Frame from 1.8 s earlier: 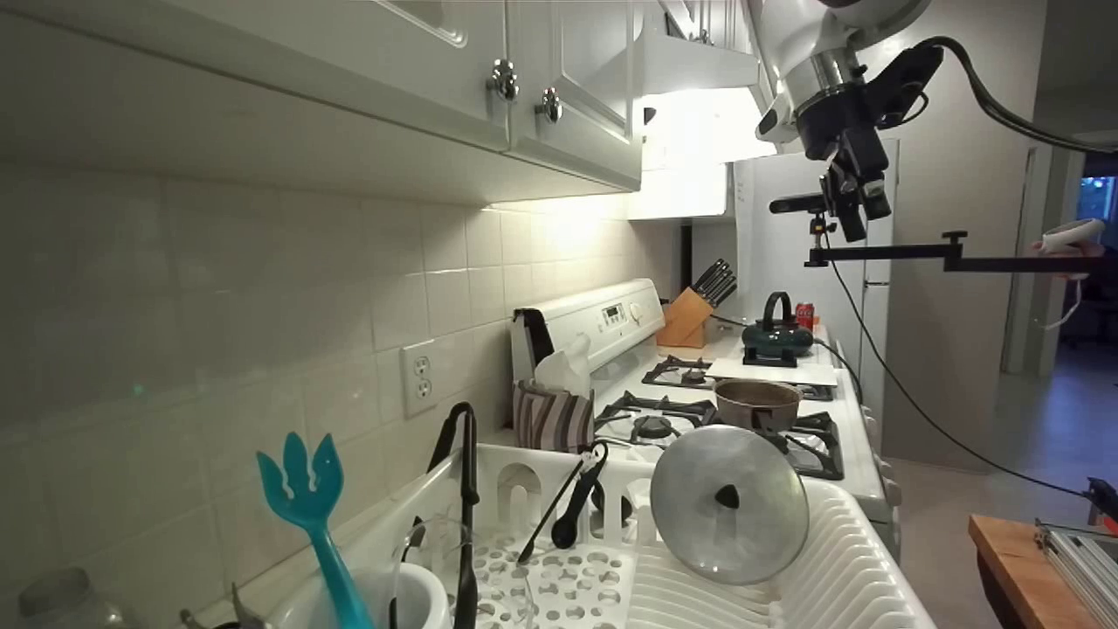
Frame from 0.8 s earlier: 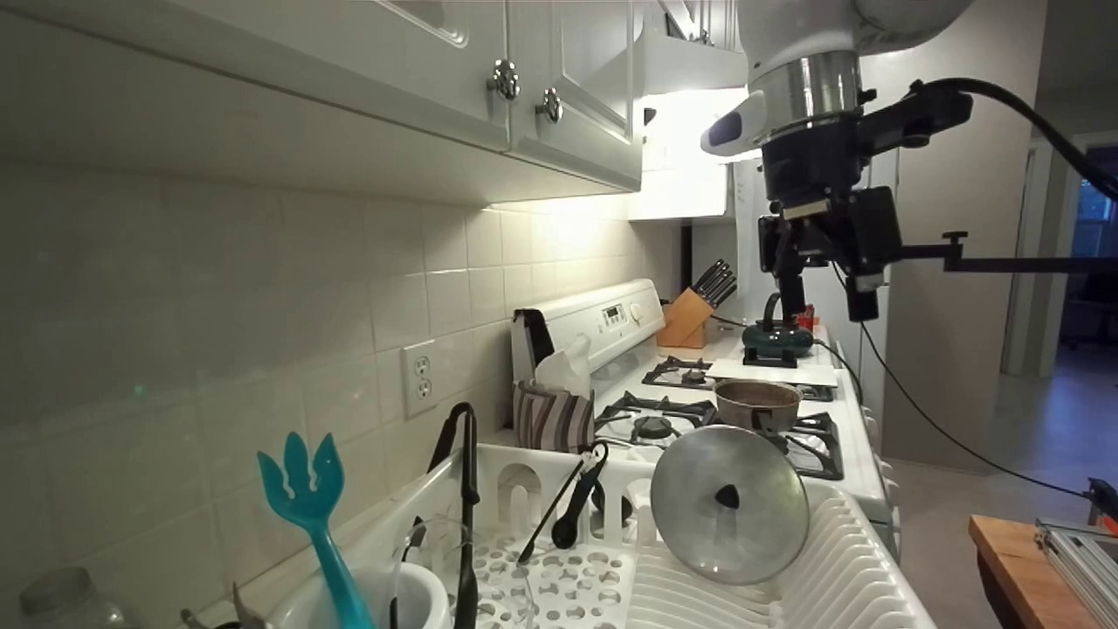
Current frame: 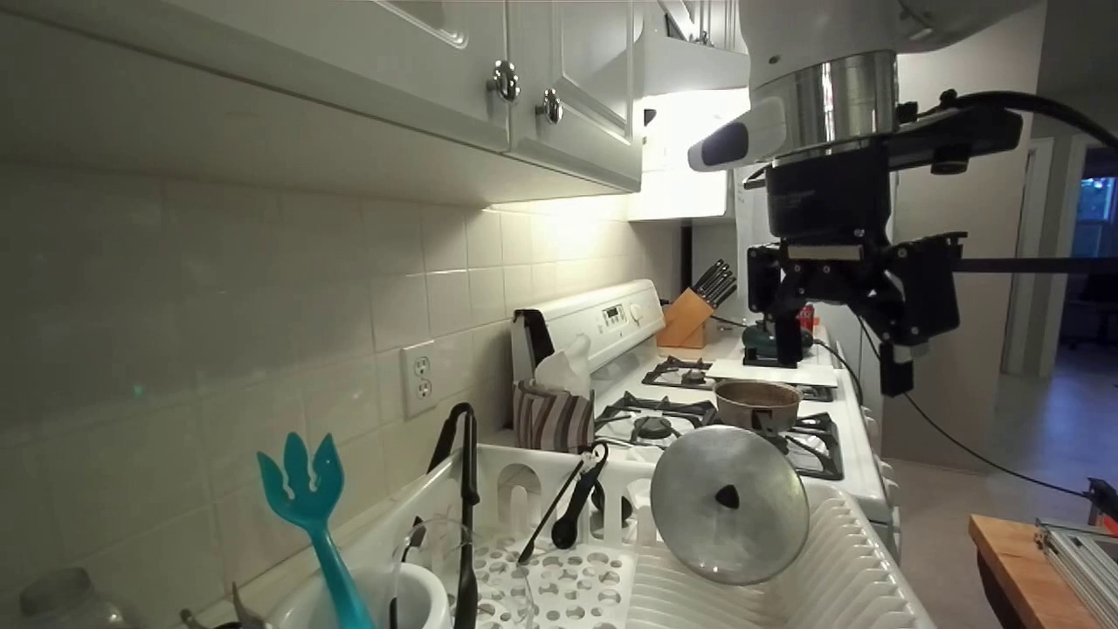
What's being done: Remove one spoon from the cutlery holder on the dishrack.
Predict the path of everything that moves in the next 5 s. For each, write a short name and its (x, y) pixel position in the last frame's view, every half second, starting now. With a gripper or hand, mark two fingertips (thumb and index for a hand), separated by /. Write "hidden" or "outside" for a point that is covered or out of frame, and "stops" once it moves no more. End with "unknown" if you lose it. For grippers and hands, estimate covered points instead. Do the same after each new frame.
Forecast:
operator's hand: outside outside outside (1111, 276)/(1102, 288) (1112, 277)/(1103, 289) (1115, 286)/(1107, 296) (1107, 293)/(1099, 309) (1100, 299)/(1093, 319) (1102, 300)/(1096, 319) (1108, 295)/(1102, 311) (1115, 290)/(1109, 303)
gripper: (793, 360)/(889, 389) (684, 422)/(759, 498) (562, 460)/(607, 547) (497, 520)/outside (496, 514)/outside (461, 522)/outside (421, 559)/outside (384, 555)/outside (345, 585)/outside (317, 589)/outside (300, 622)/outside

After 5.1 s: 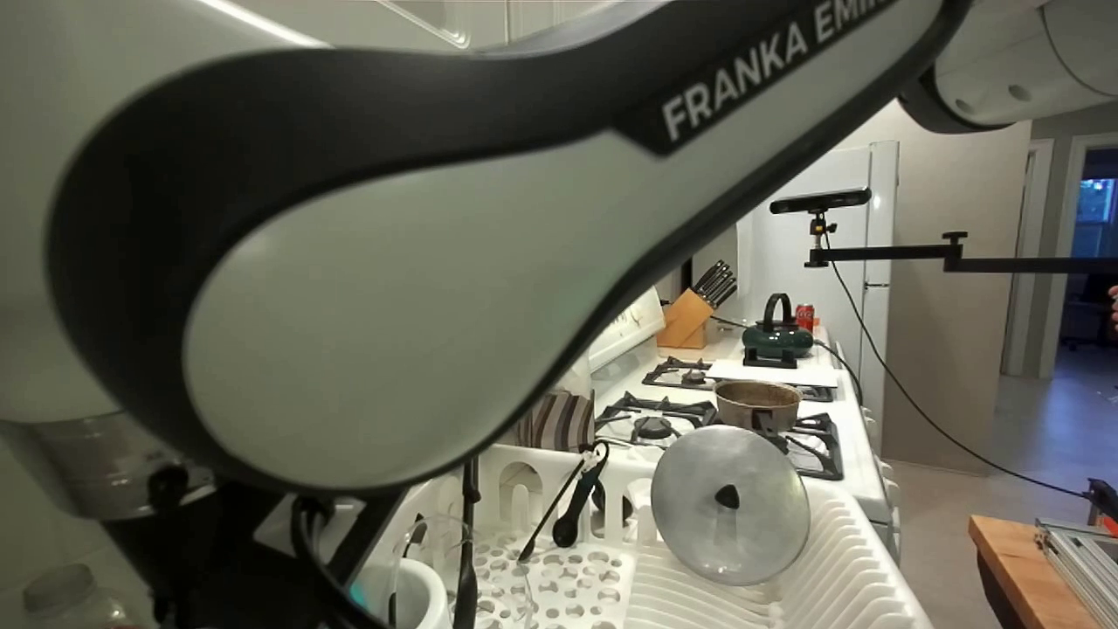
operator's hand: (1116, 288)/(1111, 301) (1113, 286)/(1107, 300) (1109, 285)/(1102, 301) (1095, 289)/(1088, 311) (1094, 290)/(1087, 313) (1098, 283)/(1092, 305) (1112, 277)/(1105, 292) (1088, 287)/(1082, 304) (1075, 306)/(1074, 324) stops
gripper: (301, 623)/outside (317, 619)/outside (337, 616)/outside (361, 577)/outside (372, 590)/(347, 627) (371, 609)/(371, 611) (378, 590)/outside (382, 558)/outside (412, 581)/outside (422, 614)/outside (403, 608)/outside

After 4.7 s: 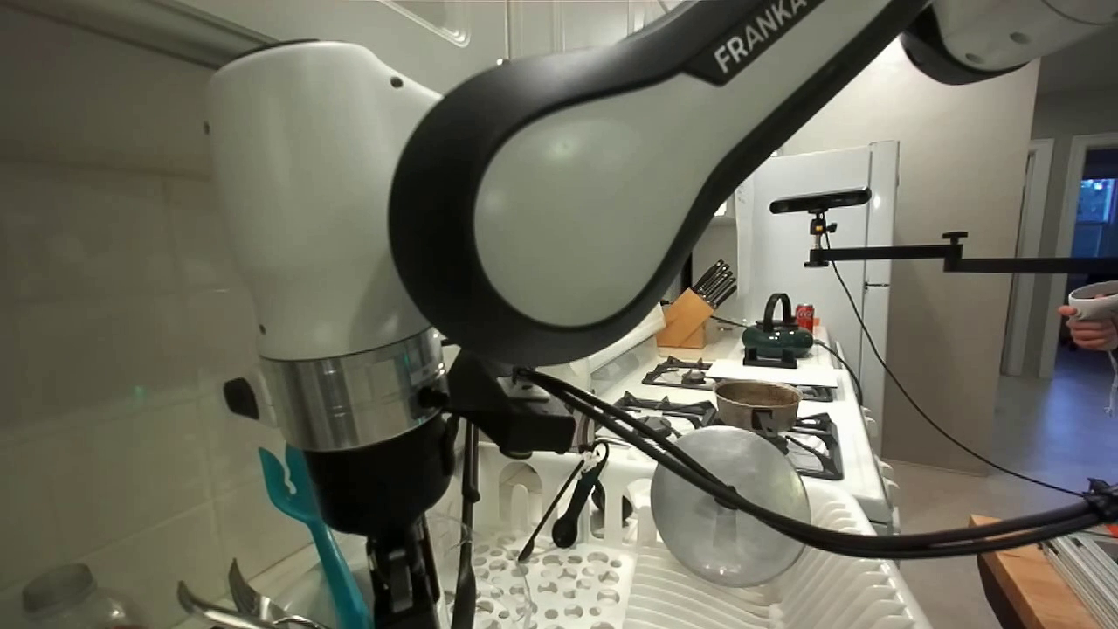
operator's hand: (1069, 309)/(1071, 328) (1071, 308)/(1072, 327) (1078, 298)/(1078, 318) (1086, 284)/(1086, 305) (1082, 286)/(1080, 307) (1064, 301)/(1065, 324) (1053, 301)/(1055, 323) (1043, 298)/(1045, 319) (1040, 298)/(1041, 319) (1043, 297)/(1043, 318) (1059, 295)/(1059, 318)
gripper: (413, 611)/outside (396, 626)/outside outside outside (344, 600)/outside (354, 609)/outside (362, 610)/outside (366, 602)/outside (372, 575)/outside (381, 563)/outside (385, 562)/outside

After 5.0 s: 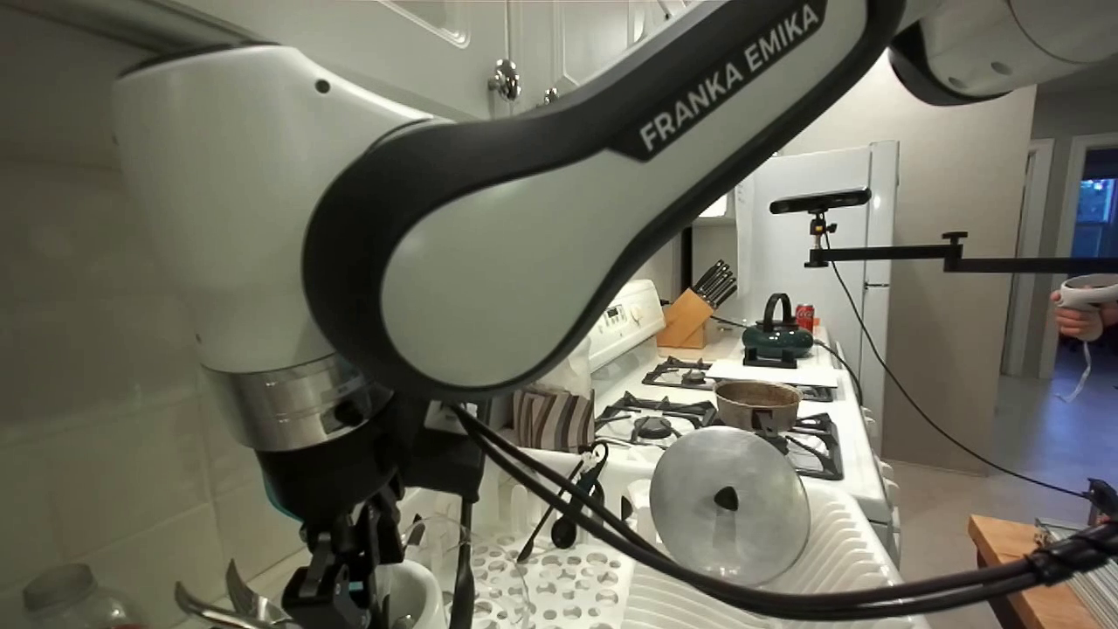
operator's hand: (1059, 295)/(1059, 318) (1076, 283)/(1072, 305) (1101, 262)/(1088, 287) (1101, 252)/(1093, 280) (1094, 265)/(1086, 290) (1073, 291)/(1072, 312) (1069, 294)/(1069, 316) (1061, 303)/(1064, 326) (1057, 300)/(1059, 323) (1057, 289)/(1058, 311) (1056, 281)/(1059, 301)
gripper: (385, 562)/outside (388, 572)/outside (379, 569)/outside (366, 541)/(326, 626) (350, 497)/(303, 583) (341, 535)/outside (353, 587)/outside (370, 593)/outside stops

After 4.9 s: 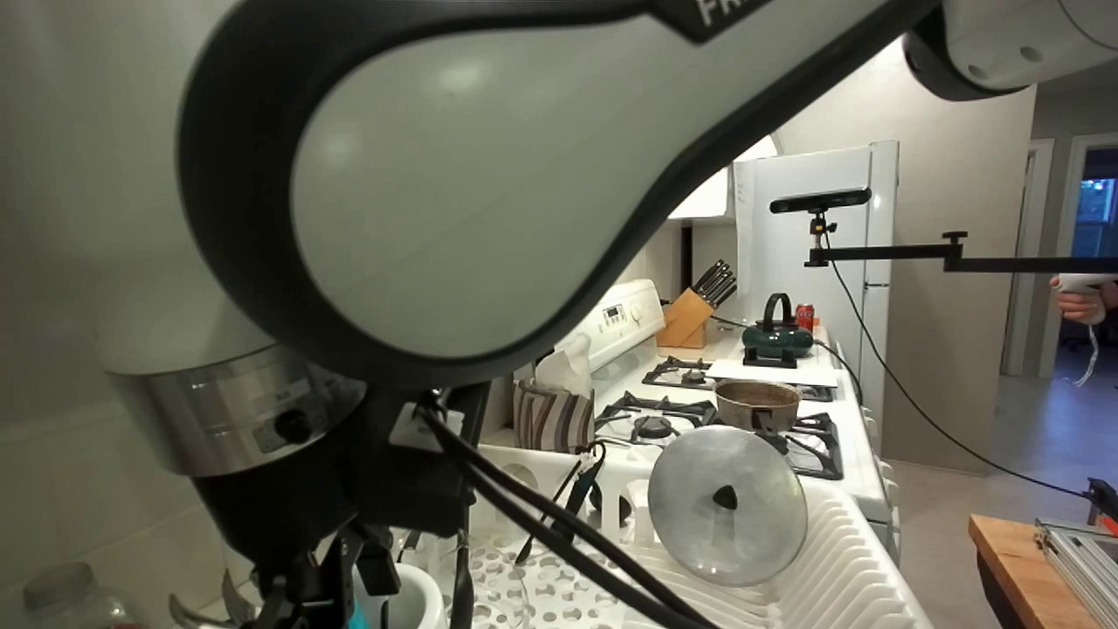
operator's hand: (1057, 281)/(1060, 302) (1055, 279)/(1057, 299) (1054, 276)/(1054, 296) (1047, 291)/(1049, 311) (1045, 301)/(1046, 321) (1046, 297)/(1046, 318) (1057, 295)/(1059, 316) (1071, 294)/(1071, 315) (1080, 297)/(1081, 318) (1076, 294)/(1078, 315) (1083, 287)/(1081, 309)
gripper: (377, 595)/outside (378, 593)/outside (381, 575)/outside (385, 567)/outside (393, 571)/outside (409, 565)/outside (407, 566)/outside (407, 585)/outside (404, 599)/outside (407, 603)/outside (404, 622)/outside

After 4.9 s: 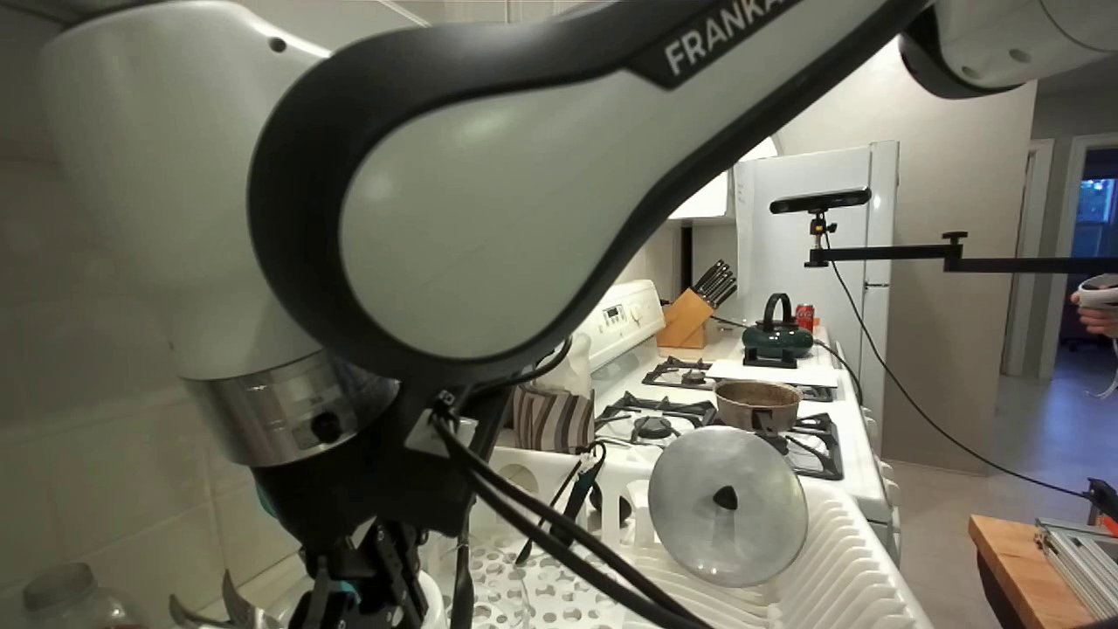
metal spoon: (262, 618) hidden hidden (306, 556) (336, 571) (381, 590) (410, 588) (411, 581) (419, 556) (429, 527) (545, 534)
teal salad fork: (316, 533) hidden (353, 524) stops
operator's hand: (1078, 295)/(1080, 316) (1097, 263)/(1087, 290) (1106, 228)/(1099, 252) (1100, 236)/(1102, 255) (1096, 242)/(1102, 259) (1101, 245)/(1103, 265) (1100, 254)/(1095, 279) (1099, 255)/(1092, 281) outside outside (1104, 250)/(1094, 266)
gripper: (406, 615)/outside (403, 625)/outside (384, 616)/(382, 621) (335, 501)/(332, 505) (373, 524)/(371, 529) (405, 539)/(404, 544) (448, 529)/(447, 534) (445, 526)/(444, 530) (441, 517)/(439, 520) (446, 489)/(444, 493) (578, 487)/(577, 491)

